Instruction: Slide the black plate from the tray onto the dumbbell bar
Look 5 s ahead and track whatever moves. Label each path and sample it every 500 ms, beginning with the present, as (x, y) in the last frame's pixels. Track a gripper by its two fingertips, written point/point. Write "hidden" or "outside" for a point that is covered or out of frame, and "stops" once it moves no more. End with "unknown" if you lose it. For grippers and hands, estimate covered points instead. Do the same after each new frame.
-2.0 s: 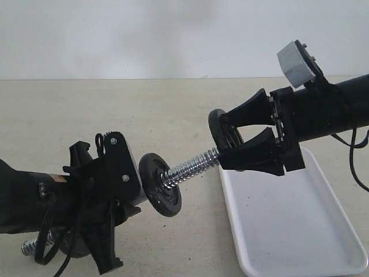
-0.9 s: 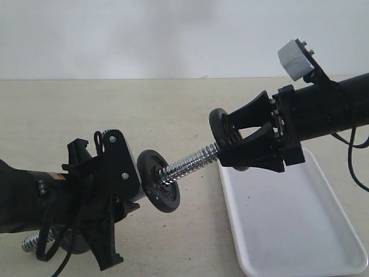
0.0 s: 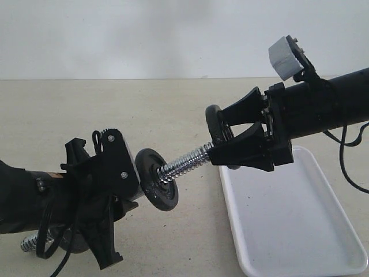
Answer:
black weight plate: (223, 137) (229, 135) (221, 139) (216, 137) (219, 145) (214, 143) (209, 139) (209, 140) (210, 144) (211, 146) (208, 143)
chrome dumbbell bar with plates: (118, 200) (114, 196) (114, 196) (113, 197) (113, 197) (112, 195) (110, 193) stops
robot's left gripper: (131, 186)/(136, 202) (124, 182)/(130, 197) (124, 182)/(130, 197) (124, 182)/(130, 197) (124, 182)/(130, 197) (124, 181)/(129, 196) stops
robot's right gripper: (207, 155)/(215, 123) (214, 151)/(221, 121) (209, 152)/(217, 123) (200, 152)/(207, 121) (204, 163)/(209, 130) (197, 161)/(205, 130) (191, 159)/(201, 127) (191, 159)/(201, 126) (193, 166)/(202, 130) (193, 169)/(201, 132) (189, 162)/(198, 127)

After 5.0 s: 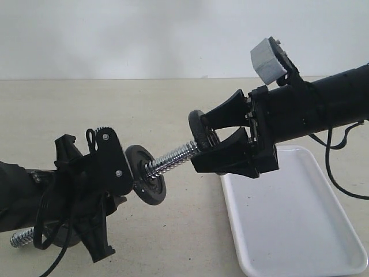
black weight plate: (208, 143) (209, 144) (212, 151) (209, 147) (209, 142) (211, 142) (212, 143) (209, 138) (204, 149) (170, 162) (170, 162)
robot's right gripper: (189, 162)/(198, 127) (190, 164)/(198, 130) (194, 172)/(201, 136) (194, 168)/(201, 134) (191, 160)/(199, 127) (193, 160)/(203, 127) (194, 161)/(204, 128) (191, 155)/(202, 124) (186, 164)/(197, 137) (151, 181)/(168, 147) (149, 179)/(168, 148)

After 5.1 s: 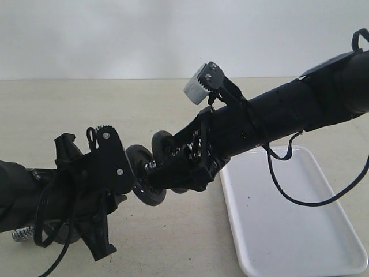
black weight plate: (170, 162) (151, 169) (143, 164) (128, 153) (133, 147) (132, 140) (130, 149) (122, 136) (126, 154) (129, 152) (130, 151)
chrome dumbbell bar with plates: (107, 193) (104, 201) (101, 200) (99, 201) (115, 199) (122, 193) (121, 197) (118, 186) (117, 194) (119, 193) (120, 193)
robot's left gripper: (119, 178)/(125, 193) (117, 181)/(124, 196) (108, 182)/(117, 195) (103, 188)/(116, 194) (116, 196)/(130, 199) (128, 183)/(142, 182) (126, 186)/(140, 185) (120, 176)/(134, 173) (121, 189)/(136, 188) (122, 183)/(136, 181) (123, 183)/(137, 182)
robot's right gripper: (149, 179)/(168, 148) (144, 172)/(170, 141) (160, 133)/(197, 111) (194, 108)/(194, 108) (215, 167)/(215, 167) (222, 205)/(222, 205) (229, 219)/(229, 219) stops

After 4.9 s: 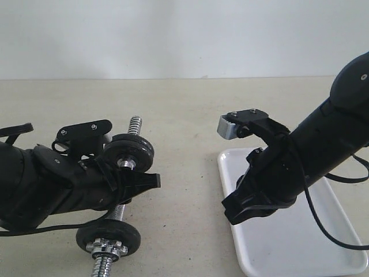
chrome dumbbell bar with plates: (120, 193) (120, 193) (118, 194) (122, 195) (127, 196) (124, 196) stops
robot's left gripper: (123, 183)/(137, 182) (123, 183)/(137, 182) (122, 185)/(136, 184) (113, 160)/(139, 157) (111, 157)/(140, 154) (114, 160)/(143, 156) (116, 135)/(146, 135) (114, 131)/(128, 133) (116, 112)/(119, 113) (8, 125)/(11, 128) outside/(3, 158)
robot's right gripper: (227, 219)/(227, 219) (225, 218)/(225, 218) (225, 218)/(225, 218) (225, 218)/(225, 218) (225, 218)/(225, 218) (225, 218)/(225, 218) (225, 220)/(225, 220) (225, 218)/(225, 218) (245, 221)/(245, 221) (253, 224)/(253, 224) (265, 220)/(265, 220)

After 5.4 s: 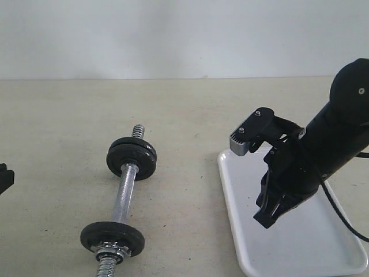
robot's left gripper: (5, 172)/(7, 175) (3, 185)/(6, 188) outside outside outside outside outside outside outside outside outside
robot's right gripper: (260, 207)/(260, 207) (257, 197)/(257, 197) (249, 172)/(249, 172) (277, 96)/(277, 96) (362, 131)/(362, 131) outside outside outside outside outside outside

